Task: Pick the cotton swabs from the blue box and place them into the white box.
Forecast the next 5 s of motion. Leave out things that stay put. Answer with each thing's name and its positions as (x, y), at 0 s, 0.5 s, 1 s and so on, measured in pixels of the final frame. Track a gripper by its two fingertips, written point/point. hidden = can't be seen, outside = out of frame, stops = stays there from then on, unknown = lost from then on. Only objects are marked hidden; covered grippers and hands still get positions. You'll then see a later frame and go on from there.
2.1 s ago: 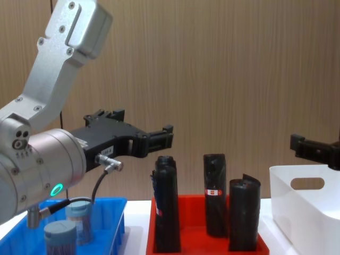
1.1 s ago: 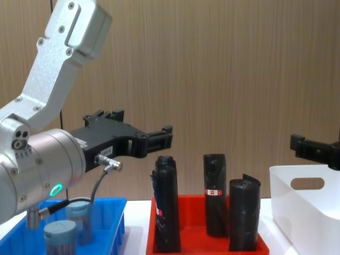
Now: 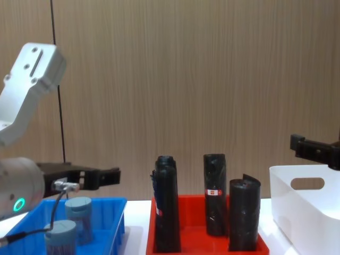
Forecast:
clear cotton swab jar with blue lid: (61, 249) (61, 249) (61, 249) (61, 249) (61, 249) (62, 248) (65, 246) (74, 229) (99, 199) (132, 173) (170, 158)
left gripper: (116, 174)/(69, 168) (100, 194)/(55, 190) (90, 211)/(45, 208) (85, 223)/(40, 216) (81, 228)/(37, 221) (83, 231)/(45, 225) (82, 229)/(53, 225) (90, 213)/(62, 210) (112, 183)/(85, 180) (142, 158)/(119, 153) (177, 141)/(156, 137)

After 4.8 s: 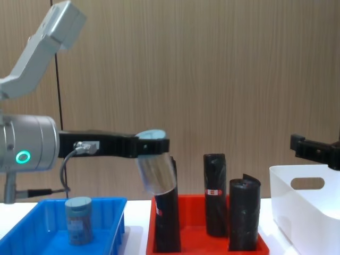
clear cotton swab jar with blue lid: (156, 162) (191, 152) (211, 151) (209, 157) stops
left gripper: (164, 146)/(142, 141) (197, 134)/(176, 131) (215, 132)/(194, 126) (214, 138)/(192, 130) (213, 137)/(191, 129) stops
right gripper: (295, 142)/(339, 133) (295, 142)/(339, 133) (295, 142)/(339, 133) (294, 142)/(339, 133) (288, 142)/(334, 133) (274, 145)/(317, 134) (256, 153)/(292, 138) (235, 166)/(260, 148) (217, 174)/(242, 154) (216, 178)/(243, 157) (205, 183)/(235, 161)

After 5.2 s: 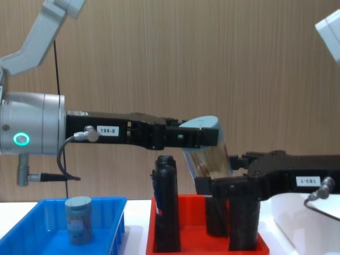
clear cotton swab jar with blue lid: (207, 156) (207, 156) (204, 158) (218, 150) (263, 139) (313, 144) (339, 167) hidden hidden hidden hidden
left gripper: (211, 137)/(190, 129) (212, 137)/(190, 128) (214, 138)/(188, 127) (215, 139)/(186, 126) (215, 139)/(186, 126) (215, 139)/(186, 126) (215, 139)/(186, 126) (215, 139)/(186, 126) (215, 141)/(186, 128) (211, 145)/(178, 129) (206, 149)/(168, 131)
right gripper: (201, 185)/(232, 163) (192, 177)/(226, 157) (190, 172)/(218, 157) (204, 162)/(233, 149) (249, 149)/(278, 140) (299, 153)/(325, 146) (331, 175)/(339, 167) (334, 187)/(339, 180) (331, 185)/(339, 178) (318, 177)/(339, 170) (303, 168)/(339, 160)

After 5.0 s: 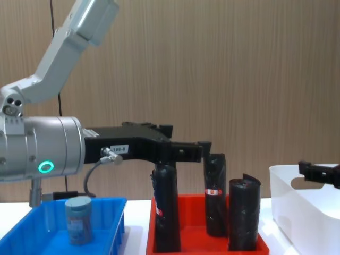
left gripper: (206, 149)/(168, 131) (196, 145)/(155, 128) (184, 139)/(138, 122) (173, 132)/(124, 116) (170, 131)/(121, 115) stops
right gripper: (303, 168)/(339, 160) (296, 149)/(339, 141) (295, 142)/(339, 134) (295, 142)/(339, 133) (294, 143)/(339, 134) (282, 153)/(327, 144) (265, 168)/(307, 158) (250, 183)/(288, 171) (240, 194)/(272, 180) (228, 194)/(261, 184) (225, 192)/(254, 184)

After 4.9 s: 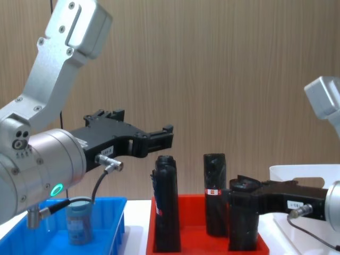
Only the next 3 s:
black garbage bag roll: (244, 219) (240, 212) (249, 165) (281, 160) (314, 155) (339, 158) (339, 189)
right gripper: (225, 195)/(254, 186) (223, 182)/(252, 174) (236, 128)/(263, 121) (268, 125)/(291, 118) (299, 122)/(318, 116) (324, 122)/(339, 117) (321, 139)/(339, 132)

